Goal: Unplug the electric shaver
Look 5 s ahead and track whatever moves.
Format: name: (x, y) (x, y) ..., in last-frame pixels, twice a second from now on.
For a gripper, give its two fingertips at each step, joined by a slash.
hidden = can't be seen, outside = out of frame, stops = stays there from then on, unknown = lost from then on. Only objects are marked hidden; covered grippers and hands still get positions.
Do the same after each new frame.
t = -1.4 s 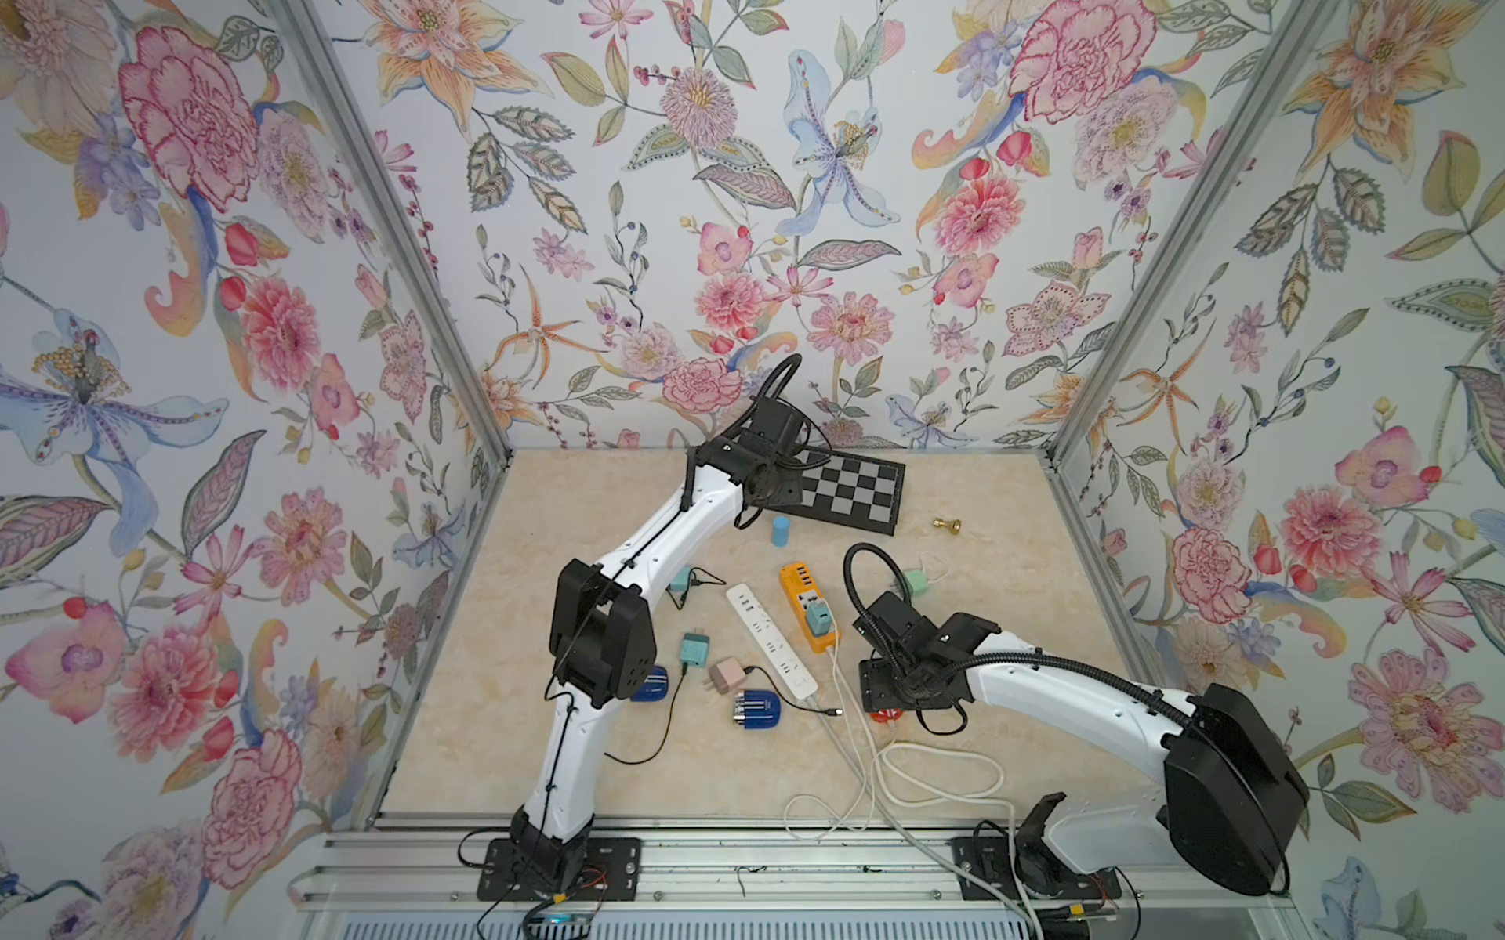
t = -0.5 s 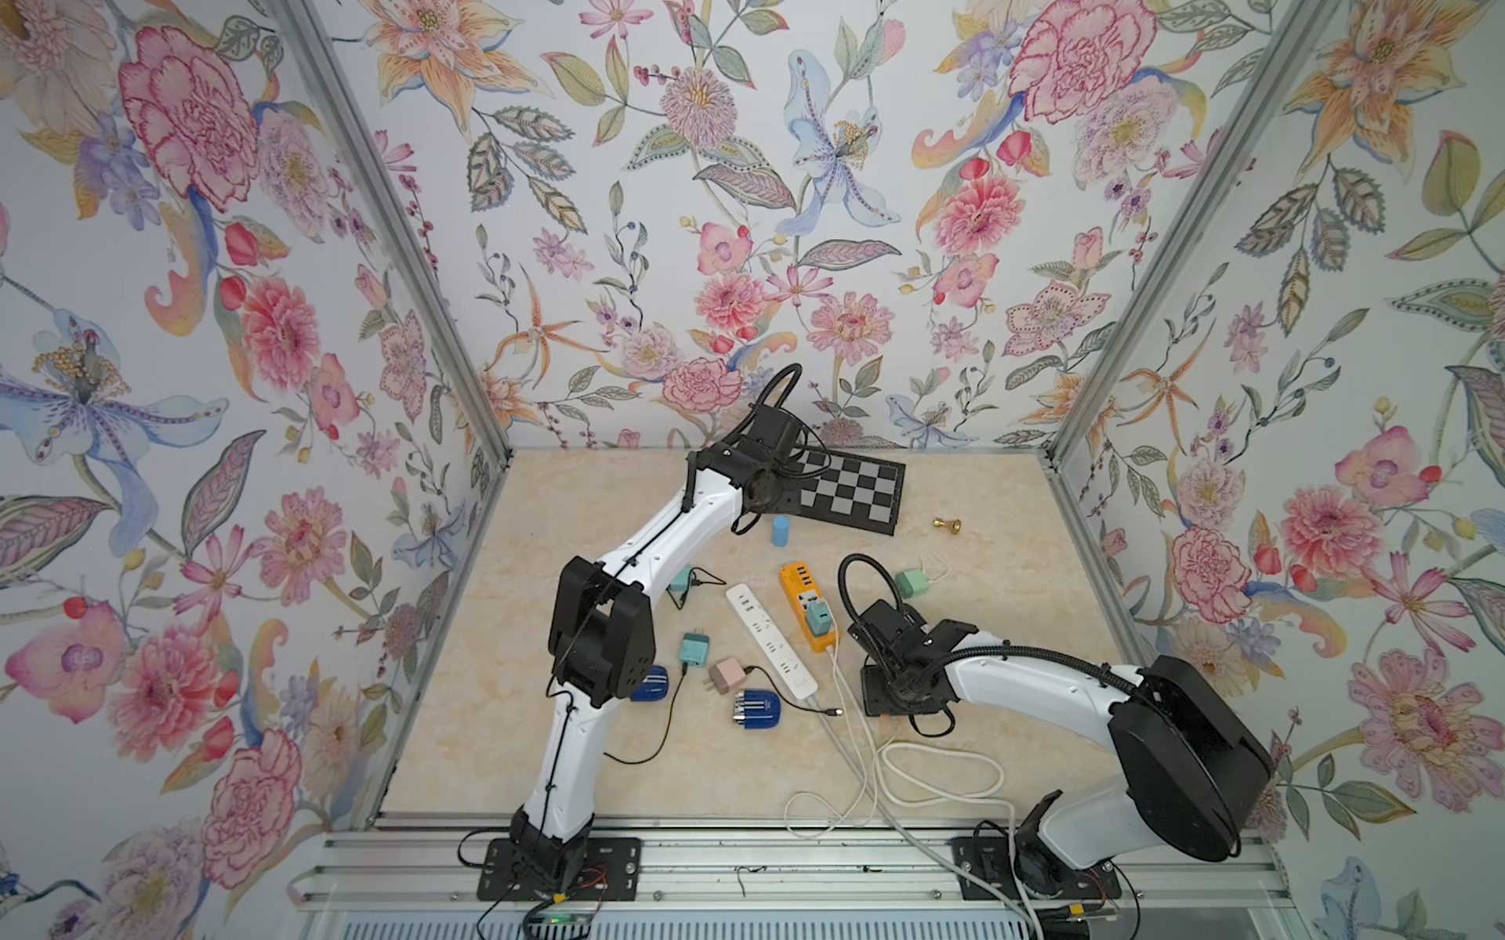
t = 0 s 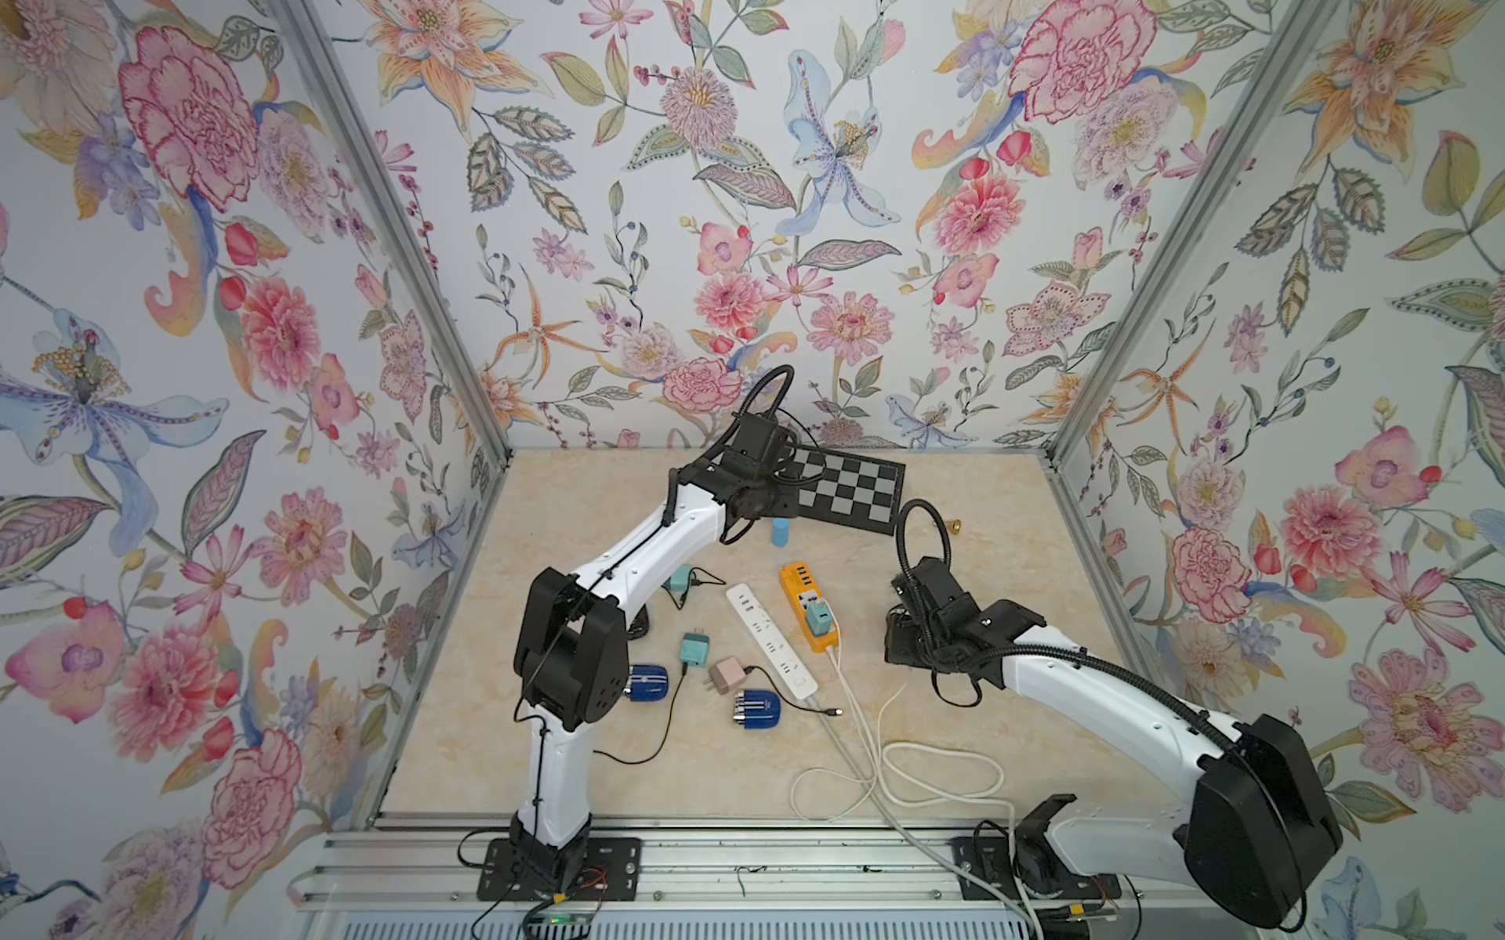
thin white charging cable: (842, 747) (843, 731) (844, 714) (844, 699) (846, 693) stops
robot's left gripper: (764, 492)/(795, 493) (815, 501)/(832, 506) (874, 559)/(888, 570) (885, 568)/(898, 581) (896, 575)/(916, 595) (883, 587)/(905, 606) (891, 569)/(910, 584) (897, 564)/(914, 576) (901, 563)/(914, 572) (904, 568)/(918, 577) (911, 572)/(918, 577)
robot's right gripper: (888, 641)/(923, 645) (907, 586)/(941, 596) (900, 569)/(932, 582) (902, 562)/(934, 578) (903, 552)/(934, 569) stops

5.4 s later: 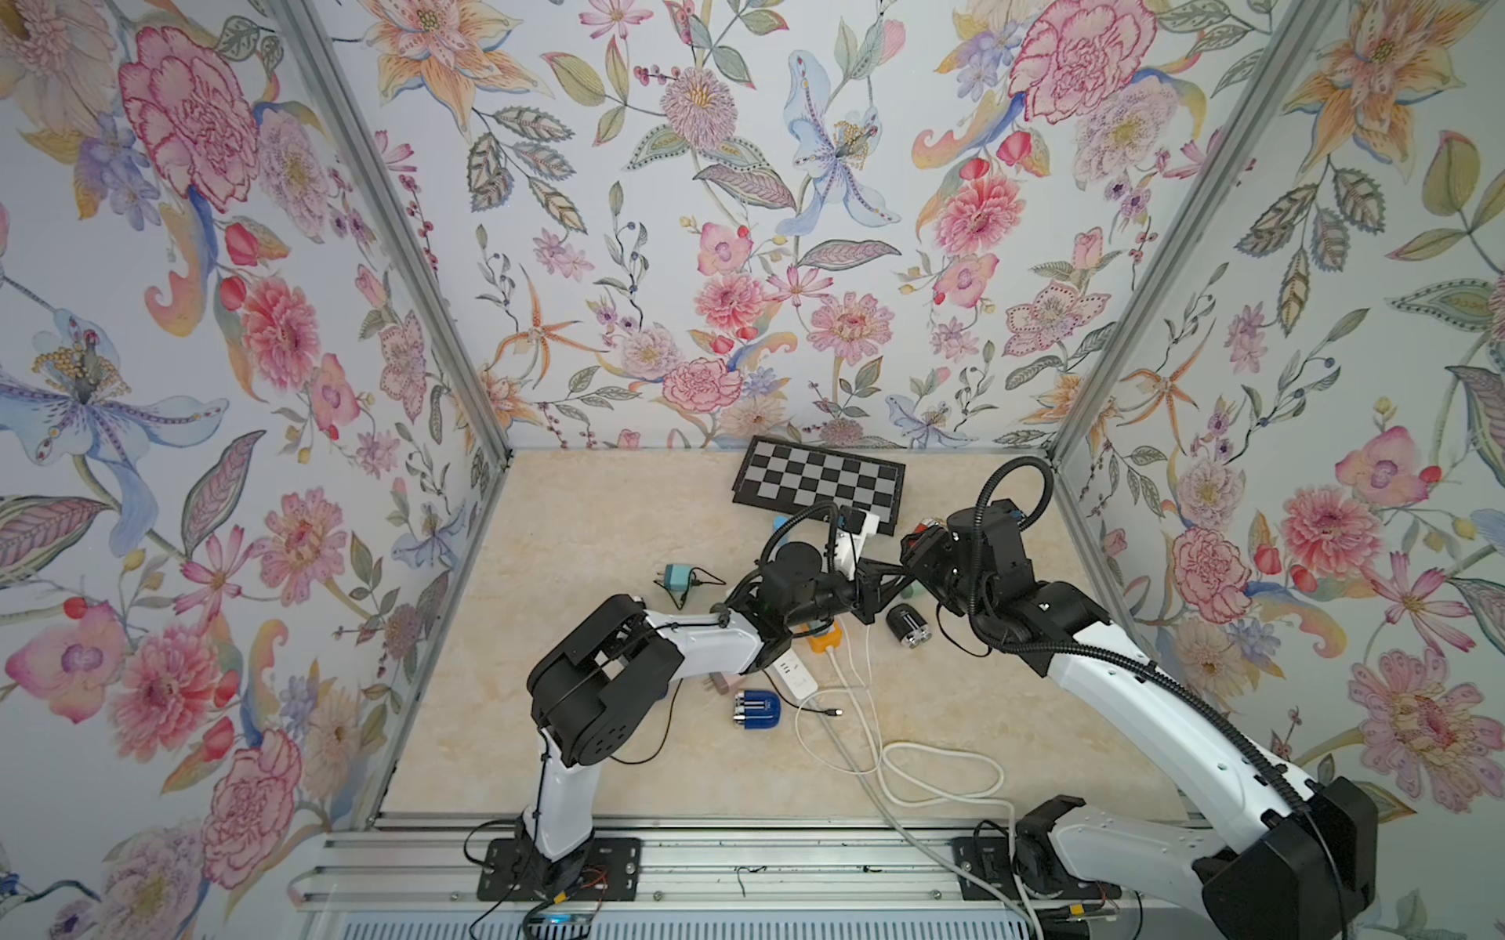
robot's left gripper: (912, 571)/(914, 572) (908, 570)/(910, 571) (894, 566)/(895, 567) stops
robot's right gripper: (905, 540)/(929, 564) (901, 539)/(931, 562) (912, 554)/(937, 566) (906, 554)/(918, 554) (898, 540)/(900, 540) (898, 534)/(900, 534) (909, 538)/(910, 537) (898, 533)/(900, 534) (904, 531)/(904, 531) (904, 531)/(904, 532) (900, 541)/(902, 543)

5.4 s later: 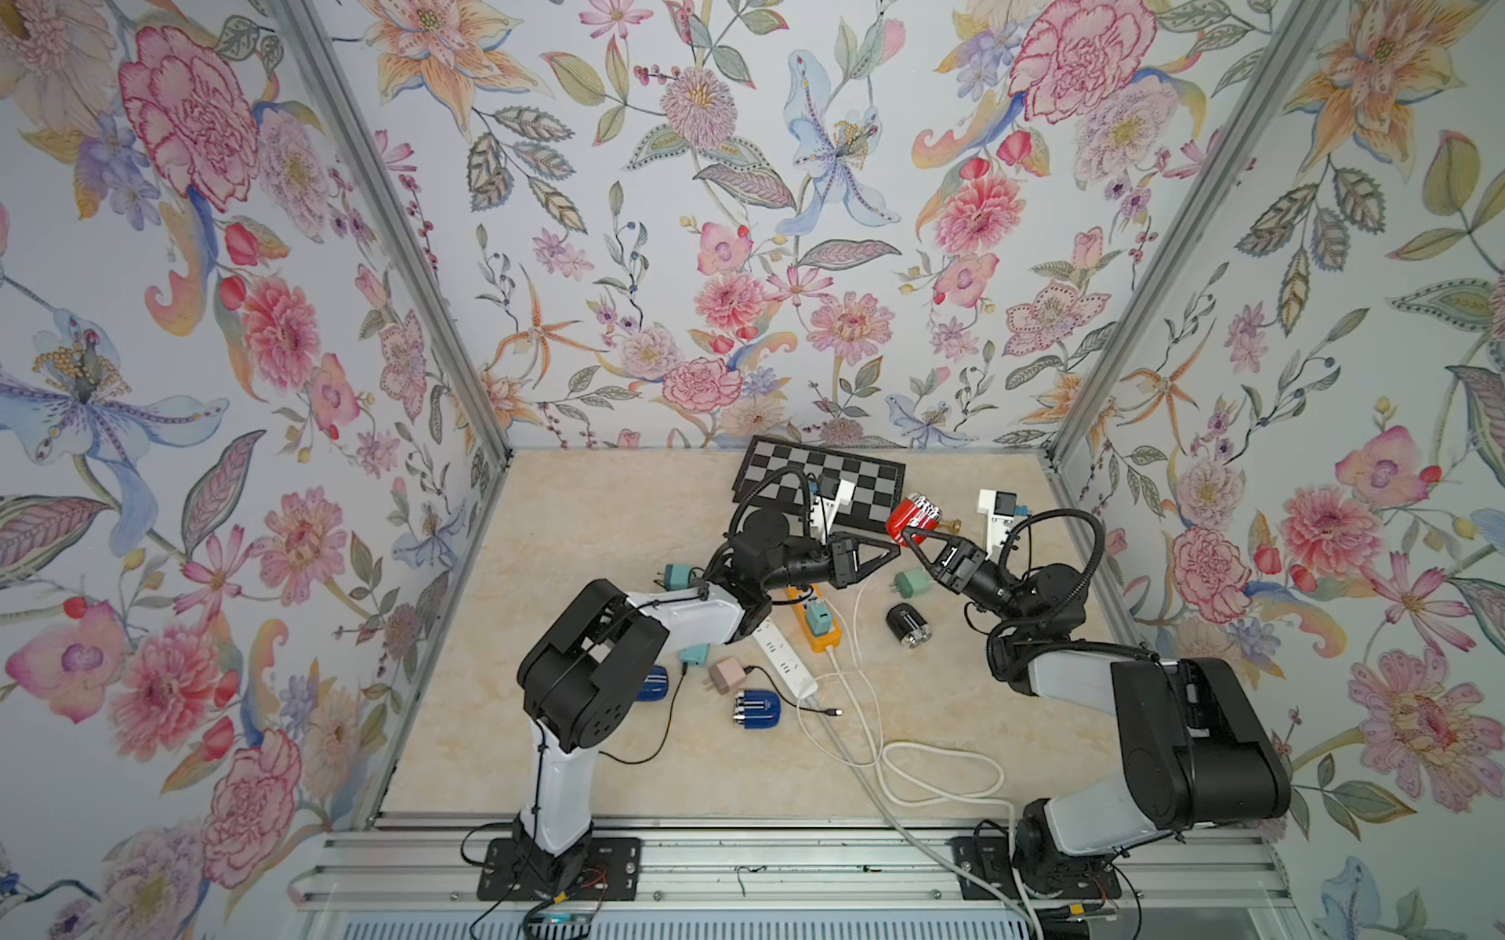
red electric shaver: (912, 517) (905, 512) (897, 506) (900, 532) (929, 532) (938, 539) (914, 586) (904, 658) stops
thin white charging cable: (837, 672) (836, 670) (835, 668) (835, 676) (832, 688) (831, 693) (831, 695) (828, 702) stops
robot's left gripper: (896, 548)/(897, 548) (888, 553)/(889, 554) (886, 540)/(887, 541) (876, 570)/(878, 570) (885, 570)/(886, 570) (858, 587)/(860, 587) (882, 593)/(884, 594) (889, 601)/(890, 602) (892, 603)/(894, 603) (895, 608)/(897, 609) (883, 609)/(908, 630)
robot's right gripper: (906, 529)/(906, 529) (893, 534)/(895, 535) (892, 515)/(891, 515) (889, 554)/(891, 556) (901, 553)/(902, 553) (933, 516)/(934, 518) (912, 588)/(918, 594) (894, 665)/(903, 674) (892, 668)/(911, 686) (915, 648)/(952, 679) (935, 612)/(977, 636)

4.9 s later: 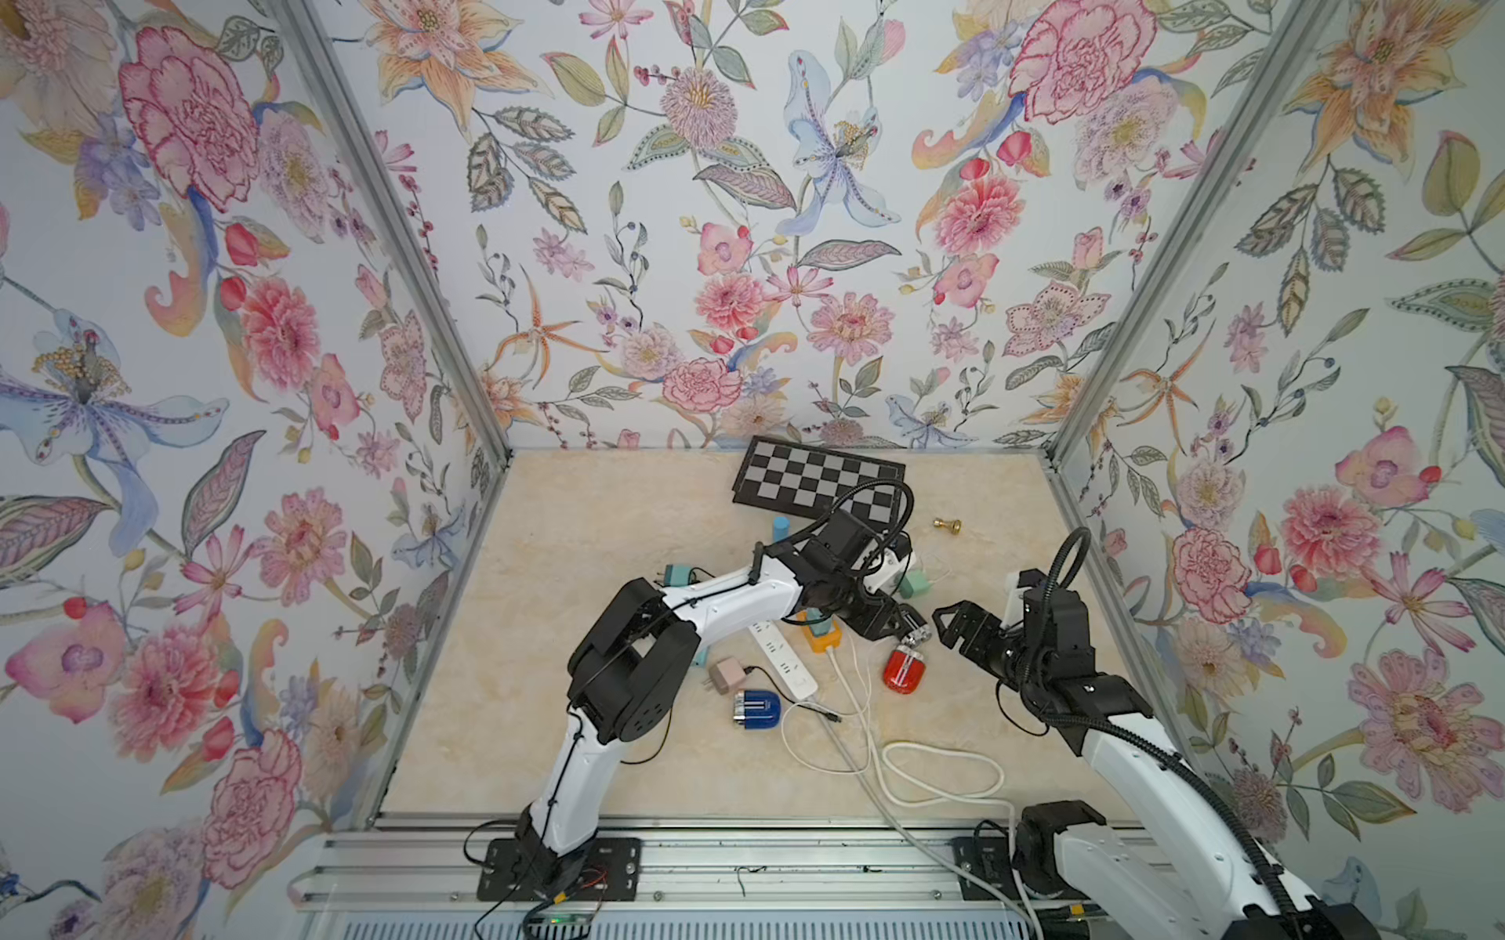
robot's left gripper: (889, 615)/(904, 628) (845, 533)/(894, 555) (759, 506)/(810, 499) (769, 555)/(815, 536) (776, 591)/(817, 574) (785, 590)/(810, 579) stops
robot's right gripper: (936, 614)/(977, 640) (900, 600)/(948, 604) (810, 626)/(853, 605) (803, 618)/(842, 601) (810, 607)/(849, 591) (798, 629)/(834, 608) (797, 630)/(822, 613) stops

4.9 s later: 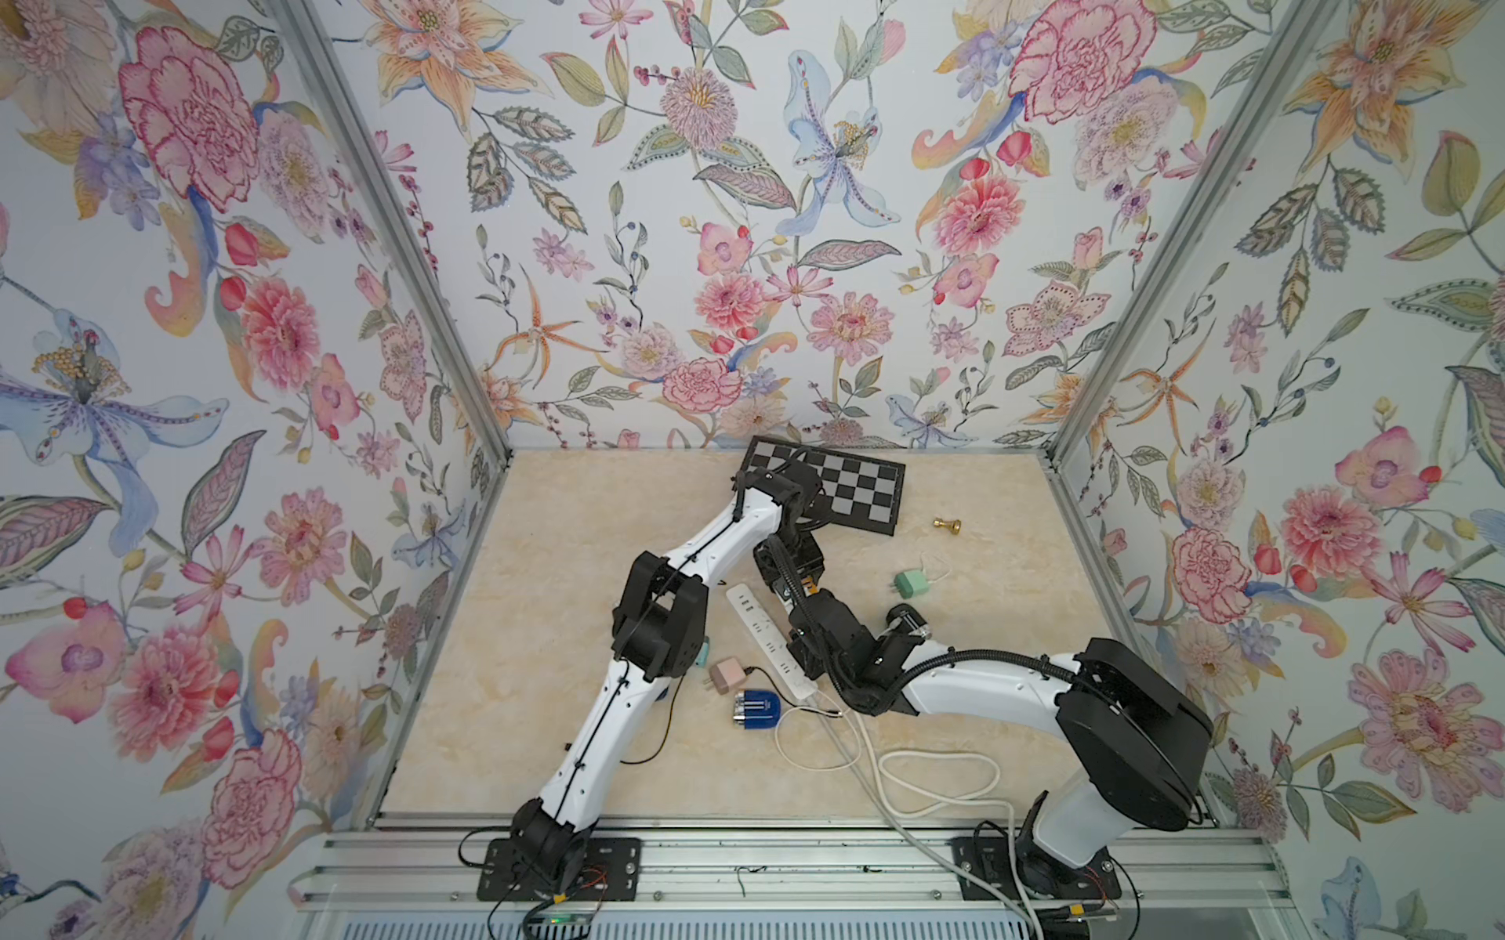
teal charger plug: hidden hidden (839, 653) (879, 645) (892, 665) (875, 670) (863, 668) (865, 659) stops
robot's left gripper: (791, 595)/(815, 584) (794, 597)/(819, 586) (798, 595)/(823, 583) (802, 591)/(827, 580) (804, 577)/(829, 569) (795, 573)/(820, 568) (789, 572)/(815, 567) (767, 555)/(812, 554) (738, 515)/(794, 522) (574, 551)/(634, 547) (547, 549)/(608, 543)
robot's right gripper: (797, 626)/(812, 614) (786, 626)/(800, 614) (802, 592)/(816, 583) (843, 580)/(854, 575) (864, 597)/(873, 594) (851, 612)/(858, 610) (852, 604)/(858, 603) (841, 589)/(887, 580) (865, 573)/(916, 560) (1007, 591)/(1071, 605) (961, 591)/(1020, 594)

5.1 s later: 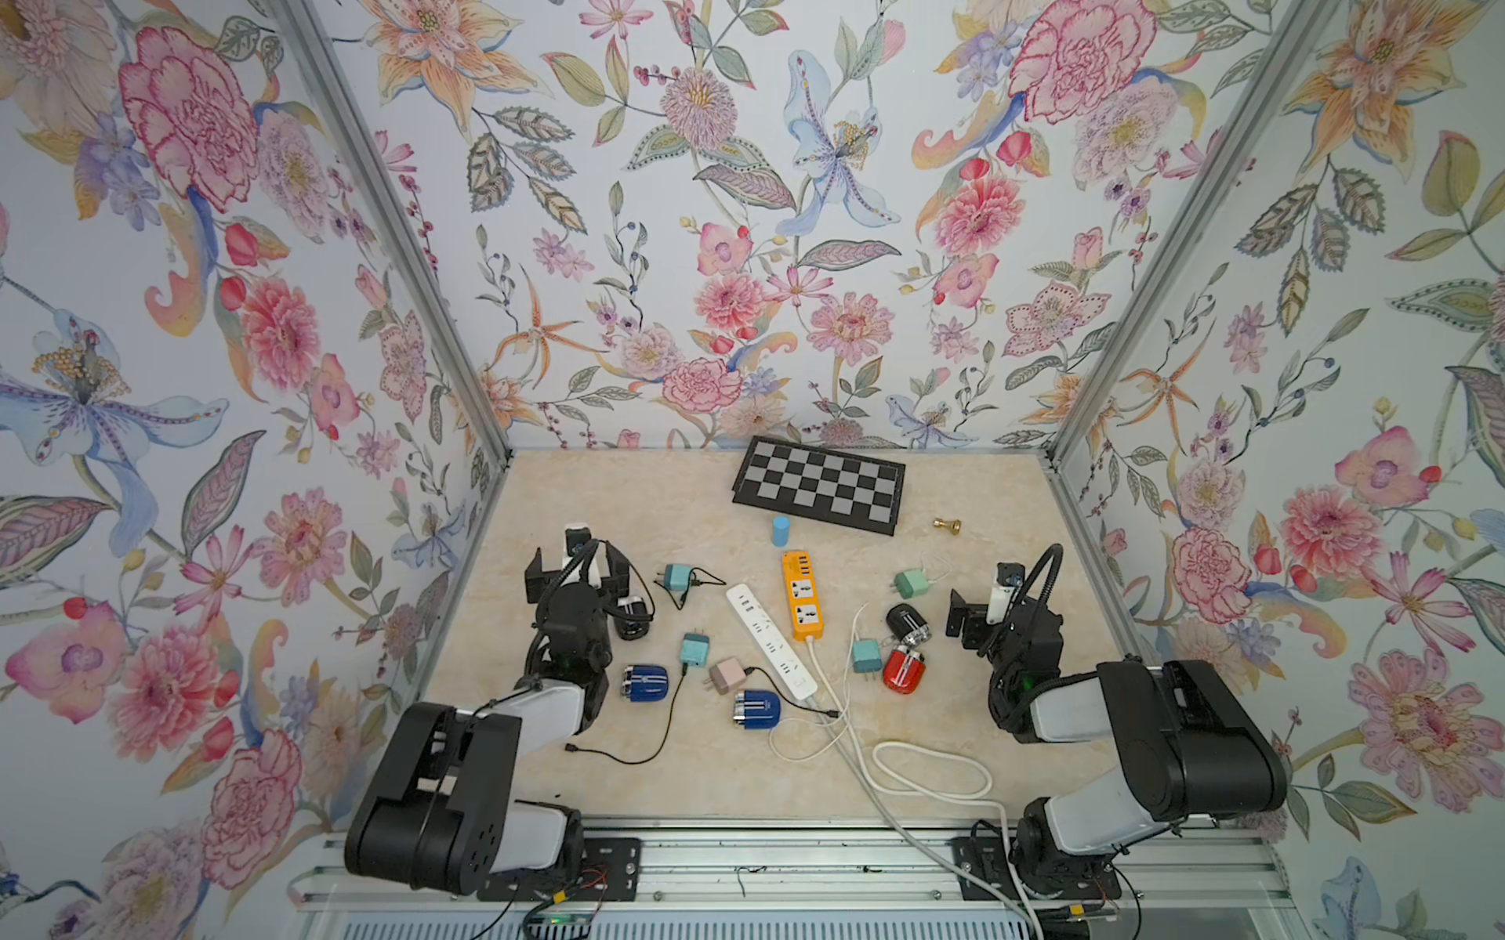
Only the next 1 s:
robot's left gripper: (542, 550)/(605, 544) (535, 599)/(596, 595) (524, 584)/(586, 575)

